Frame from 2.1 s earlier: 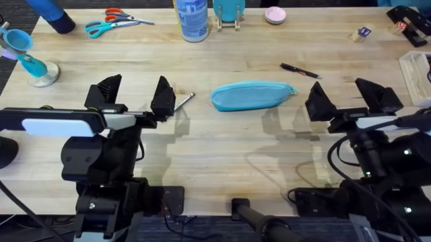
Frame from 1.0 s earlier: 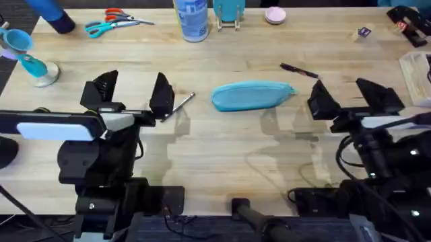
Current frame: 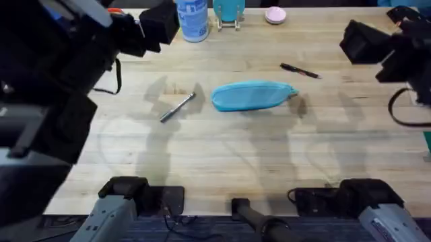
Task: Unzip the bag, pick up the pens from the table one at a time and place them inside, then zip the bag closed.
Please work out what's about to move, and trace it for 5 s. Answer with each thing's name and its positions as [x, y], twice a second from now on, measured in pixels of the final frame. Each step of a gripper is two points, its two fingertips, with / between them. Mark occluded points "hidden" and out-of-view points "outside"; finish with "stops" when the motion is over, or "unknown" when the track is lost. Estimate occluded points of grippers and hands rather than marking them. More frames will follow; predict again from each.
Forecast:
robot's left gripper: outside outside/[191, 9] [184, 27]/[213, 49] [195, 69]/[215, 98] [193, 67]/[212, 98] [191, 63]/[209, 97] [194, 65]/[210, 94] [198, 69]/[211, 96] [206, 74]/[215, 100] [223, 77]/[229, 105] [225, 87]/[227, 96]
robot's right gripper: [355, 21]/[402, 23] [338, 16]/[379, 17] [328, 29]/[365, 31] stops

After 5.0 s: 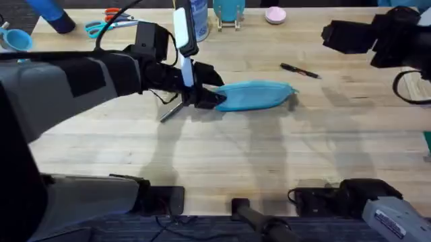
robot's right gripper: [328, 29]/[365, 30] [328, 29]/[365, 31] [322, 44]/[360, 37] [323, 51]/[362, 29] [322, 62]/[359, 37] [316, 83]/[341, 55] [321, 93]/[342, 64] [324, 96]/[345, 67] [324, 97]/[346, 68] [321, 99]/[340, 72] [316, 99]/[332, 76]

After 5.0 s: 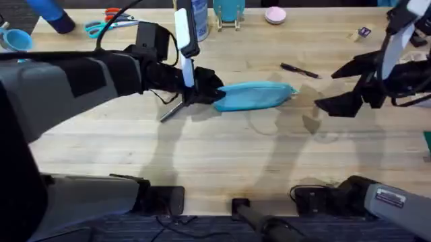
robot's right gripper: [316, 99]/[332, 76] [308, 97]/[322, 74] [297, 100]/[307, 77] [287, 102]/[294, 79] [286, 103]/[292, 81] [288, 94]/[289, 89] [288, 91]/[289, 91] [299, 81]/[299, 81] [304, 74]/[304, 74] [302, 73]/[302, 72] [283, 68]/[283, 68]

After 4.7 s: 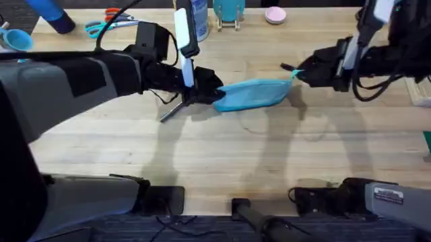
robot's left gripper: [226, 91]/[226, 91] [225, 91]/[225, 91] [225, 91]/[225, 91] [225, 92]/[225, 92] [225, 92]/[225, 92] [225, 92]/[225, 92] [223, 78]/[228, 106] [215, 74]/[223, 103] [206, 67]/[216, 98] stops
robot's right gripper: [296, 71]/[296, 71] [275, 67]/[275, 67] [249, 72]/[249, 72] [225, 80]/[225, 80] [223, 91]/[223, 73] [234, 86]/[238, 52] [235, 85]/[239, 50] [234, 85]/[239, 50] [236, 79]/[244, 44] [250, 88]/[262, 59] [262, 61]/[262, 61]

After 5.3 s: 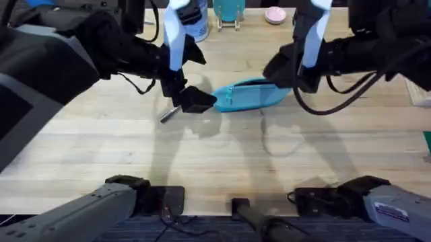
robot's right gripper: [264, 71]/[264, 71] [268, 63]/[268, 63] [266, 72]/[266, 72] [262, 79]/[262, 79] [260, 84]/[260, 84] [256, 91]/[256, 91] [258, 106]/[252, 78] [257, 105]/[252, 77] [254, 99]/[256, 71] [267, 71]/[284, 46] [275, 60]/[300, 46]

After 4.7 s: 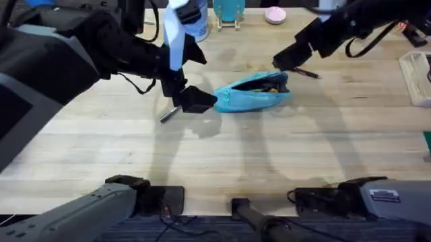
black and orange pen: [300, 71] [300, 71] [300, 71] [300, 71] [300, 71] [300, 71] [300, 72] [300, 71] [309, 49] [302, 38] [282, 50]
robot's right gripper: [275, 61]/[297, 43] [281, 56]/[308, 41] [298, 51]/[326, 36] [296, 61]/[320, 47] [292, 67]/[313, 51] [289, 77]/[308, 63] [293, 74]/[301, 69] [297, 71]/[297, 71] [312, 39]/[312, 39] [309, 27]/[309, 27] [279, 49]/[279, 49]

